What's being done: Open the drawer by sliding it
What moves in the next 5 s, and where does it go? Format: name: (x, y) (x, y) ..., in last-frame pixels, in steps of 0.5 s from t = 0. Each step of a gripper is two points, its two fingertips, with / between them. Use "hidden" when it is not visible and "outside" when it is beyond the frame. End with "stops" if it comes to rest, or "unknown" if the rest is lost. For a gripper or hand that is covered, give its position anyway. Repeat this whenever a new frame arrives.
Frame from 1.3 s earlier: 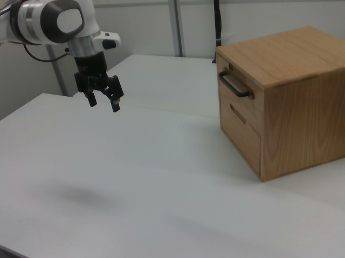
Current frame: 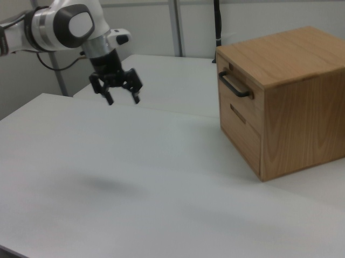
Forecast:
wooden drawer with black handle: (241, 90) (241, 90) (241, 90) (241, 90) (241, 90) (241, 90) (241, 90) (241, 90) (241, 90) (241, 90) (232, 94)
gripper: (137, 103)/(113, 105) (187, 75)/(165, 88) (220, 59)/(202, 78) (226, 61)/(212, 82) (232, 78)/(223, 96) (231, 81)/(226, 92) (229, 76)/(224, 86) (228, 77)/(225, 86) (231, 80)/(228, 88) (230, 82)/(228, 87) (212, 87)/(210, 91)

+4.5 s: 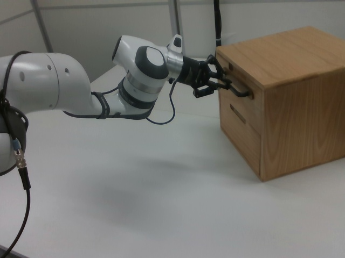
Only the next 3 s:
wooden drawer with black handle: (241, 90) (232, 94) (222, 99) (214, 102) stops
gripper: (230, 82)/(228, 87) (210, 87)/(207, 92) (183, 94)/(181, 98) (174, 94)/(170, 100) (156, 89)/(143, 107) (124, 95)/(103, 105) (105, 105)/(81, 105)

